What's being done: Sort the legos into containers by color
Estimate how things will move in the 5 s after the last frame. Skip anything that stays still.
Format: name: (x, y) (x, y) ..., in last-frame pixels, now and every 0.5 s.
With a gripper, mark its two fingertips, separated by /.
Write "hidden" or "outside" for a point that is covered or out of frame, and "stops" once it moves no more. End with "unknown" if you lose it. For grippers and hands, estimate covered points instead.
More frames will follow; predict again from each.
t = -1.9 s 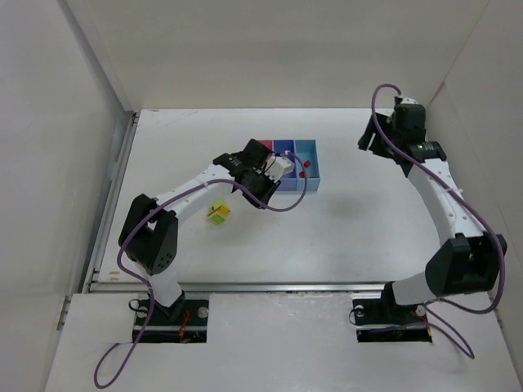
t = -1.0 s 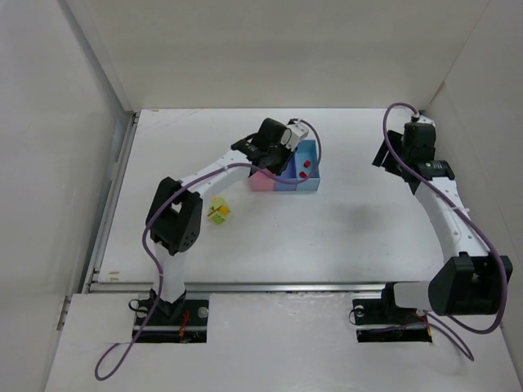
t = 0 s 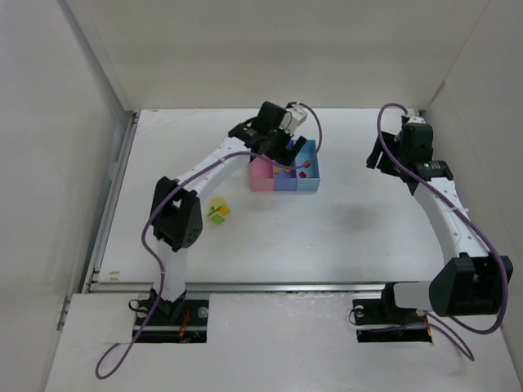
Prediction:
yellow-orange lego brick: (224, 210) hidden hidden hidden hidden hidden (278, 159) (281, 161) (281, 162) hidden hidden
pale green lego brick: (217, 218) (217, 218) (217, 218) (216, 217) (215, 214) (236, 186) (267, 157) (283, 148) (285, 150) stops
lime green square lego: (214, 211) (214, 211) (214, 211) (214, 211) (213, 211) hidden (282, 150) (286, 152) hidden hidden hidden
robot's left gripper: (268, 144)/(290, 160) (213, 204)/(234, 225) (208, 204)/(227, 226) (212, 206)/(228, 224) (214, 206)/(221, 215) (230, 167)/(239, 176) (261, 154)/(268, 165) (275, 155)/(281, 167) stops
robot's right gripper: (368, 160)/(388, 165) (327, 167)/(347, 167) (320, 169)/(339, 168) (320, 168)/(340, 168) (320, 168)/(340, 168) (307, 161)/(326, 159) (297, 144)/(309, 144) (288, 141)/(296, 142) (282, 142)/(287, 145) (280, 146)/(283, 149) (279, 146)/(283, 150)

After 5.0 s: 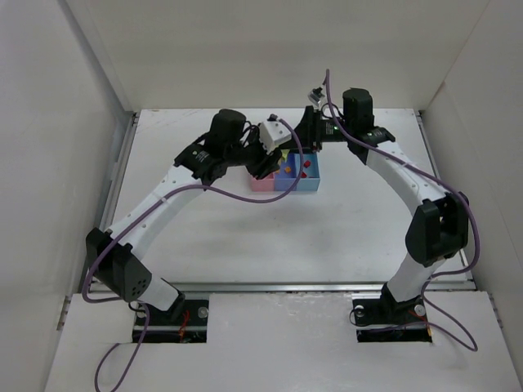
pale green lego brick: (284, 152) (285, 153) (285, 163) (294, 161) (300, 169) (300, 169) (288, 174) (279, 176) (282, 167) (280, 171) (276, 179)
lime green square lego: hidden hidden hidden (293, 155) (297, 163) (297, 163) (286, 167) hidden (282, 152) (278, 158) (272, 165)
flat orange lego: hidden hidden hidden hidden hidden hidden hidden hidden (287, 146) (282, 152) (277, 158)
robot's left gripper: (273, 154)/(280, 166) (274, 156)/(280, 168) (271, 164)/(277, 176) (252, 195)/(259, 206) (232, 224)/(237, 234) (231, 213)/(244, 237) (250, 172)/(266, 199) (272, 172)/(285, 199) (260, 171)/(272, 194) (274, 172)/(277, 188) (272, 167)/(274, 182)
robot's right gripper: (279, 146)/(283, 150) (279, 146)/(282, 149) (280, 152)/(284, 156) (292, 153)/(298, 158) (298, 161)/(305, 165) (298, 161)/(306, 165) (288, 166)/(296, 169) (273, 170)/(281, 173) (278, 161)/(286, 160) (278, 155)/(284, 149) (272, 169)/(276, 160)

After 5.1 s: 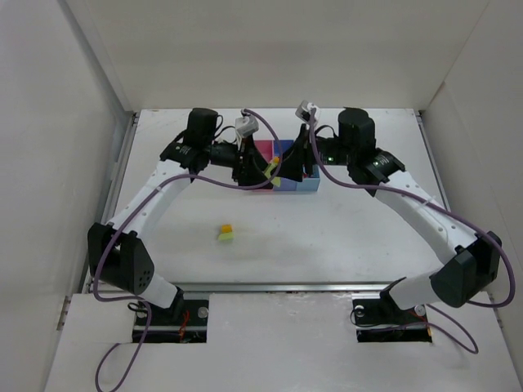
pale green lego brick: (275, 180) (273, 184) (273, 186) (272, 187) (265, 185) (264, 169) (262, 167) hidden hidden hidden hidden
lime green square lego: (270, 167) (268, 171) (267, 172) (271, 170) (286, 156) (302, 150) (302, 152) (302, 157) hidden hidden (267, 224)
flat orange lego: (275, 160) (273, 164) (272, 166) (274, 164) (290, 151) (305, 147) (306, 149) (305, 154) hidden hidden hidden
robot's left gripper: (272, 170)/(273, 185) (274, 172)/(272, 189) (274, 180)/(273, 189) (270, 186)/(270, 193) (262, 186)/(264, 192) (257, 167)/(262, 172) (257, 164)/(264, 171) (256, 158)/(265, 167) (220, 144)/(234, 152) (210, 166)/(223, 173) (210, 165)/(224, 172)
robot's right gripper: (270, 171)/(274, 162) (269, 174)/(272, 165) (266, 177)/(270, 168) (270, 172)/(276, 164) (282, 160)/(289, 153) (298, 155)/(307, 152) (299, 156)/(308, 152) (298, 163)/(307, 159) (272, 227)/(281, 220) (263, 226)/(274, 216) (262, 222)/(269, 216)

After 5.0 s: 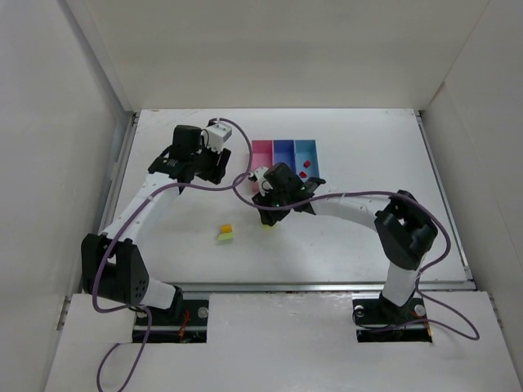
robot's right gripper: (262, 222)/(269, 216) (261, 218)/(267, 212) (263, 221)/(268, 217) (264, 218)/(264, 218) (268, 211)/(272, 208) (263, 218)/(270, 212) (262, 220)/(268, 214) (262, 223)/(267, 218) (262, 224)/(264, 221) (261, 224)/(264, 221) (265, 209)/(268, 208)

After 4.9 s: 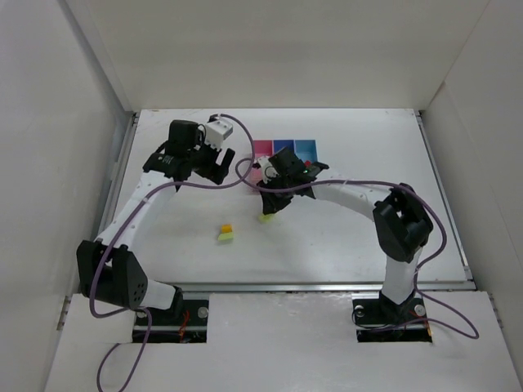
flat orange lego: hidden hidden hidden hidden hidden hidden hidden hidden (285, 167) (279, 175) (278, 176)
robot's left gripper: (206, 158)/(227, 172) (220, 157)/(235, 183) (251, 178)/(258, 211) (249, 163)/(260, 192) (257, 175)/(260, 184) (258, 177)/(261, 186) (243, 181)/(246, 189) (235, 178)/(240, 185) (231, 176)/(236, 183) (232, 174)/(238, 181) (251, 151)/(256, 157)
robot's right gripper: (264, 213)/(267, 211) (269, 188)/(271, 187) (263, 171)/(266, 170) (261, 170)/(263, 169) (257, 175)/(260, 174) (263, 175)/(265, 175) (287, 158)/(290, 158) (286, 156)/(289, 156) (283, 164)/(286, 164) (279, 160)/(291, 160) (310, 139)/(324, 140)

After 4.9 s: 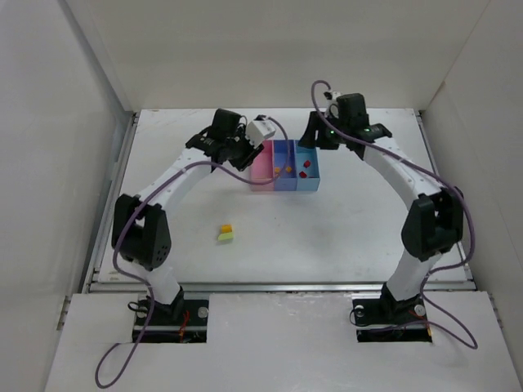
pale green sloped lego: (226, 237) (226, 237) (226, 237) (226, 237) (226, 237) (226, 235) (231, 224) (253, 170) (269, 150) (270, 144) (274, 149)
yellow-orange lego brick: (226, 229) (226, 229) (226, 229) hidden hidden hidden hidden hidden (261, 147) (264, 141) (265, 144)
robot's left gripper: (246, 155)/(251, 162) (257, 157)/(262, 164) (254, 150)/(266, 163) (227, 168)/(237, 197) (222, 212)/(228, 235) (226, 219)/(229, 232) (229, 219)/(231, 224) (246, 158)/(250, 161) (261, 143)/(265, 145) (263, 139)/(267, 140) (257, 140)/(261, 142)
robot's right gripper: (299, 144)/(313, 145) (320, 147)/(334, 148) (320, 148)/(334, 150) (313, 151)/(328, 152) (297, 170)/(311, 168) (298, 170)/(312, 168) (297, 170)/(312, 168) (282, 164)/(298, 159) (269, 151)/(281, 147) (265, 151)/(269, 151) (269, 157)/(274, 156)

